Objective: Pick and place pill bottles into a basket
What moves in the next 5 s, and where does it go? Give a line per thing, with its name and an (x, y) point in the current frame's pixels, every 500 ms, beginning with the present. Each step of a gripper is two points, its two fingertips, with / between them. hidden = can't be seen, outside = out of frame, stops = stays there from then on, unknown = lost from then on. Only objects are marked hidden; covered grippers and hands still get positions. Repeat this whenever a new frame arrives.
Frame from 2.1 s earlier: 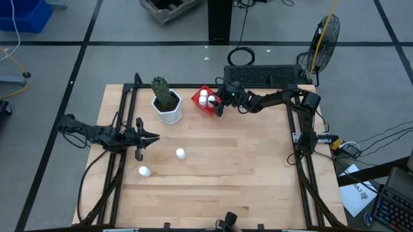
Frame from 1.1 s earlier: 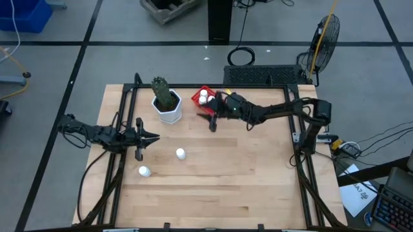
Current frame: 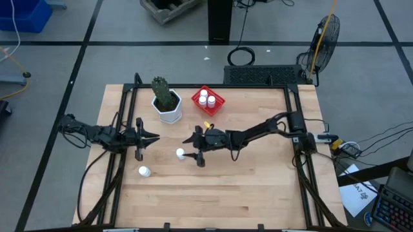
robot's left gripper: (160, 136)/(160, 138) (160, 136)/(160, 138) (160, 136)/(160, 138) (160, 136)/(160, 138) (160, 136)/(160, 138) (159, 135)/(159, 137) (155, 129)/(155, 132) (167, 136)/(167, 138) (186, 149)/(186, 155) (176, 144)/(179, 157) (175, 143)/(179, 155)
robot's right gripper: (183, 153)/(183, 142) (193, 143)/(193, 141) (237, 134)/(237, 134) (253, 128)/(253, 128) stops

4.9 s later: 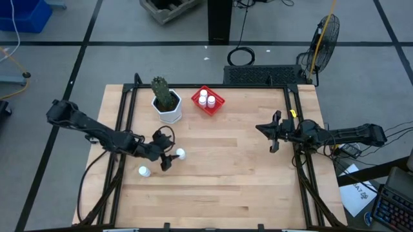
white pill bottle: (181, 153) (181, 153) (181, 153) (184, 151) (188, 147) (201, 125) (211, 111) (210, 105) stops
robot's left gripper: (175, 143)/(179, 155) (177, 144)/(181, 156) (180, 147)/(184, 158) (182, 150)/(184, 157) (189, 141)/(192, 148) (203, 118)/(206, 124) (212, 105)/(215, 110) (209, 100)/(212, 105) (208, 100)/(212, 104) (207, 102)/(211, 107) (204, 101)/(209, 105)

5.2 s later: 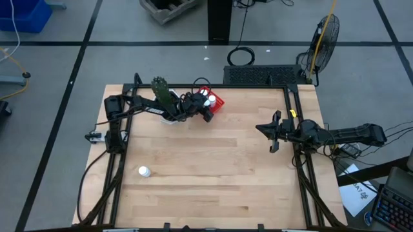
robot's left gripper: (204, 101)/(209, 105) (205, 101)/(210, 106) (203, 101)/(210, 108) (204, 101)/(211, 108) (204, 100)/(212, 108) (204, 99)/(212, 107) (191, 133)/(195, 145) (164, 161)/(169, 170) (144, 165)/(150, 175) (139, 156)/(149, 167) (136, 161)/(147, 173)

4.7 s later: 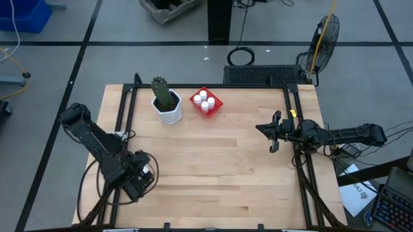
white pill bottle: (145, 171) (145, 171) (145, 171) (146, 171) (149, 170) (173, 155) (198, 125) (208, 110) (211, 105) stops
robot's left gripper: (137, 157)/(148, 170) (135, 162)/(146, 173) (138, 164)/(149, 175) (140, 166)/(148, 175) (144, 166)/(149, 171) (170, 152)/(174, 157) (200, 123)/(203, 129) (206, 104)/(209, 109) (214, 100)/(217, 106) (210, 99)/(213, 105) (209, 100)/(212, 106)

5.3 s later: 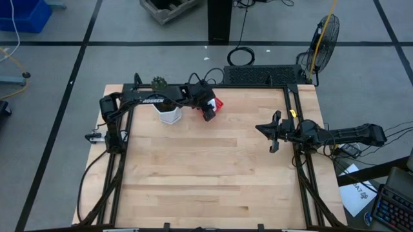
robot's left gripper: (209, 101)/(212, 107) (209, 103)/(212, 108) (209, 105)/(212, 111) (209, 104)/(213, 112) (208, 102)/(212, 109) (217, 127)/(217, 129) (216, 159)/(216, 159) (193, 152)/(193, 153) (176, 142)/(176, 145) (166, 139)/(166, 142) (161, 138)/(161, 141)

